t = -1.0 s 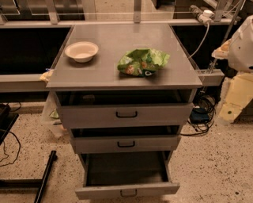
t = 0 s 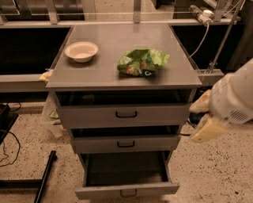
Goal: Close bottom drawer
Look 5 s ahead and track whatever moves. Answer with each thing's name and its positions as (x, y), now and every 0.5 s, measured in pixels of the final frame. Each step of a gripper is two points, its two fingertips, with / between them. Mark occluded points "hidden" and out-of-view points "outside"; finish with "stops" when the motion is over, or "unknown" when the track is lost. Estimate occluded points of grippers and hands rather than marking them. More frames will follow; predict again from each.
gripper with yellow fingers: (190, 109)/(192, 139) (176, 140)/(177, 149) (174, 144)/(174, 148) (175, 162)/(176, 166) (171, 177)/(172, 181) (166, 183)/(167, 187) (162, 191)/(163, 194) (164, 192)/(165, 195) (161, 194)/(162, 197) (159, 196)/(160, 199) (159, 196)/(160, 199)

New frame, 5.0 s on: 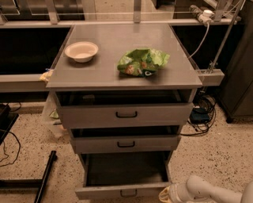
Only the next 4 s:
gray drawer with black handle: (127, 175) (127, 175) (127, 172) (127, 168) (126, 163) (126, 159) stops
gripper with yellow fingers: (159, 196)/(160, 199) (157, 192)/(158, 195) (156, 187)/(156, 190) (154, 180)/(154, 183) (153, 173)/(153, 176) (152, 167)/(152, 170) (151, 166)/(152, 169) (152, 170)/(152, 173) (156, 177)/(157, 180)

